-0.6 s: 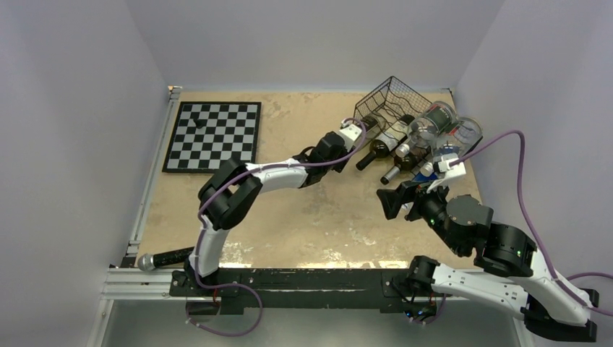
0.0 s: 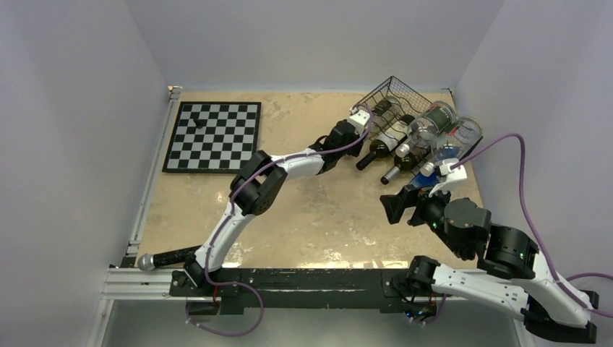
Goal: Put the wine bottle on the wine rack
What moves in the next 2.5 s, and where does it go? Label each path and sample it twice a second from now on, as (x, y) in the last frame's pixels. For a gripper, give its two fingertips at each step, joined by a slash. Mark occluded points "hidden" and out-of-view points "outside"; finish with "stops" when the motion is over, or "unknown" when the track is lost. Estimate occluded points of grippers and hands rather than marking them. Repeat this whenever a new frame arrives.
robot's left gripper: (353, 136)/(362, 141) (355, 131)/(368, 137) (347, 107)/(370, 117) (284, 116)/(312, 124) (211, 184)/(239, 191) (188, 194)/(218, 202)
robot's right gripper: (381, 195)/(410, 189) (380, 195)/(410, 190) (385, 196)/(415, 191) (412, 192)/(444, 191) (455, 181)/(489, 182) (468, 187)/(503, 188)

